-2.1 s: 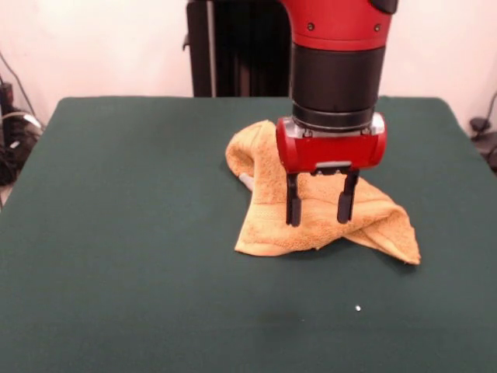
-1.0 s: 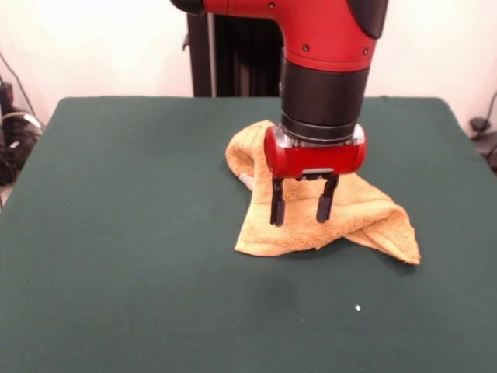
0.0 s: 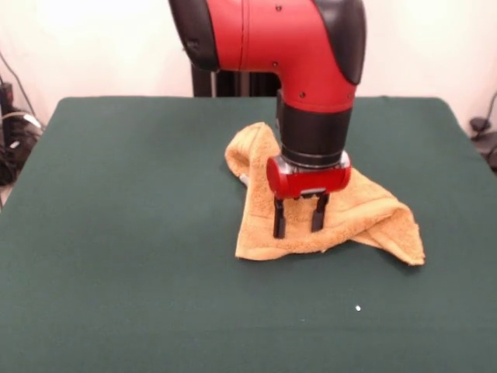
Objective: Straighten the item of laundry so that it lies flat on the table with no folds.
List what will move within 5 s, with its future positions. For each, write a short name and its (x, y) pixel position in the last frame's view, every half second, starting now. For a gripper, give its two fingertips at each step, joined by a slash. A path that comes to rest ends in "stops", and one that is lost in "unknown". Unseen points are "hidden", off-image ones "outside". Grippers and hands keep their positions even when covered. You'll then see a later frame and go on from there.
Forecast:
gripper: (318, 228)/(291, 232) (318, 234)/(291, 238) (313, 237)/(313, 237) (313, 237)/(313, 237) (312, 237)/(285, 240) (312, 237)/(283, 237) (310, 232)/(281, 227) (318, 171)/(289, 164) (333, 136)/(302, 129) (351, 153)/(320, 145) (377, 168)/(348, 159)

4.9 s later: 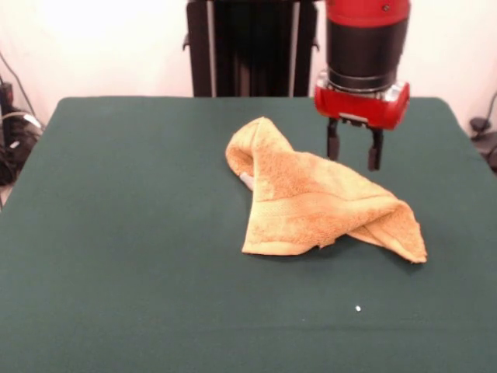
orange towel: (317, 197) (317, 197) (316, 197) (315, 197) (315, 198) (315, 201) (316, 202) (317, 203) (317, 203) (323, 194) (337, 171)
gripper: (378, 171)/(349, 161) (356, 202)/(329, 190) (329, 219)/(305, 206) (324, 220)/(301, 208) (321, 240)/(298, 227) (324, 250)/(301, 238) (312, 246)/(312, 246) (313, 246)/(312, 246) (315, 244)/(315, 244) (361, 185)/(360, 185) (371, 105)/(371, 105)

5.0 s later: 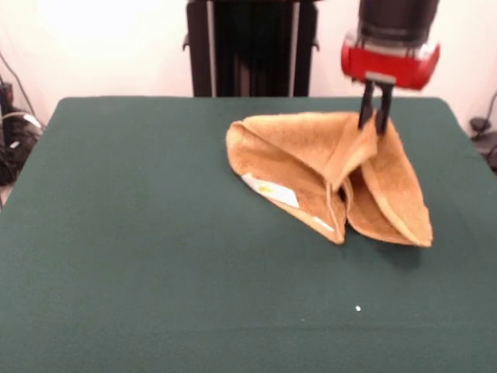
orange towel: (337, 171) (349, 158) (328, 163) (324, 166) (332, 168) (343, 166) (347, 162) (350, 155) (347, 148) (346, 154) (346, 159)
gripper: (375, 125)/(375, 125) (359, 86)/(359, 86) (311, 102)/(311, 102) (301, 111)/(301, 111) (323, 131)/(323, 131) (357, 125)/(357, 125) (383, 107)/(383, 107) (384, 79)/(384, 79) (371, 62)/(371, 62) (374, 62)/(353, 55) (375, 65)/(353, 58)

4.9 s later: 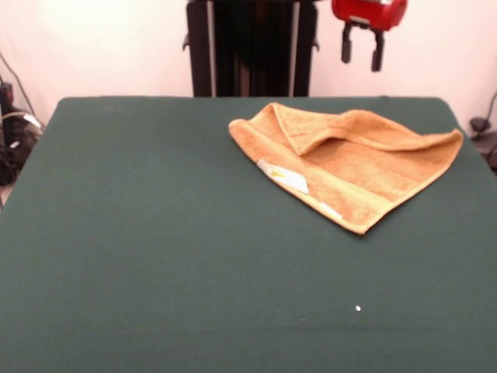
orange towel: (346, 159) (346, 159) (346, 159) (344, 160) (333, 162) (324, 163) stops
gripper: (375, 64)/(353, 58) (377, 72)/(355, 66) (378, 98)/(357, 90) (352, 115)/(334, 105) (323, 117)/(306, 106) (309, 121)/(292, 110) (318, 96)/(299, 85) (327, 78)/(305, 67) (303, 92)/(281, 80) (276, 113)/(254, 101) (270, 152)/(248, 140)

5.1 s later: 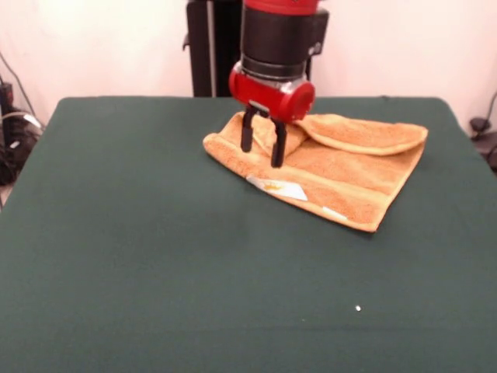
gripper: (274, 163)/(252, 151) (298, 175)/(277, 165) (316, 161)/(294, 151) (331, 122)/(308, 113) (328, 116)/(305, 107) (312, 119)/(291, 109) (282, 131)/(264, 120) (274, 146)/(258, 136) (276, 149)/(259, 139) (287, 144)/(269, 135) (291, 136)/(291, 136)

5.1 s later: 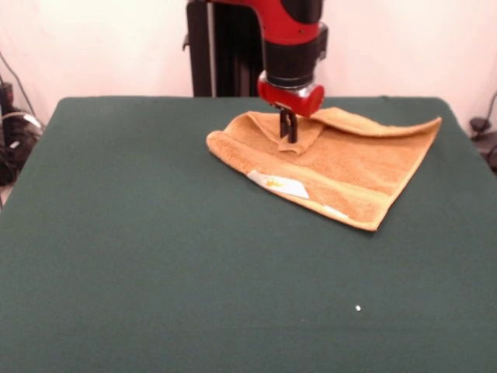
orange towel: (329, 159) (332, 156) (333, 152) (334, 149) (334, 146) (332, 143) (332, 145) (331, 148) stops
gripper: (296, 136)/(296, 136) (306, 131)/(306, 131) (314, 102)/(314, 102) (309, 79)/(309, 79) (300, 64)/(300, 64) (294, 62)/(294, 62) (299, 70)/(299, 70) (308, 74)/(308, 74) (318, 68)/(309, 66) (327, 61)/(310, 57) (327, 60)/(310, 56)

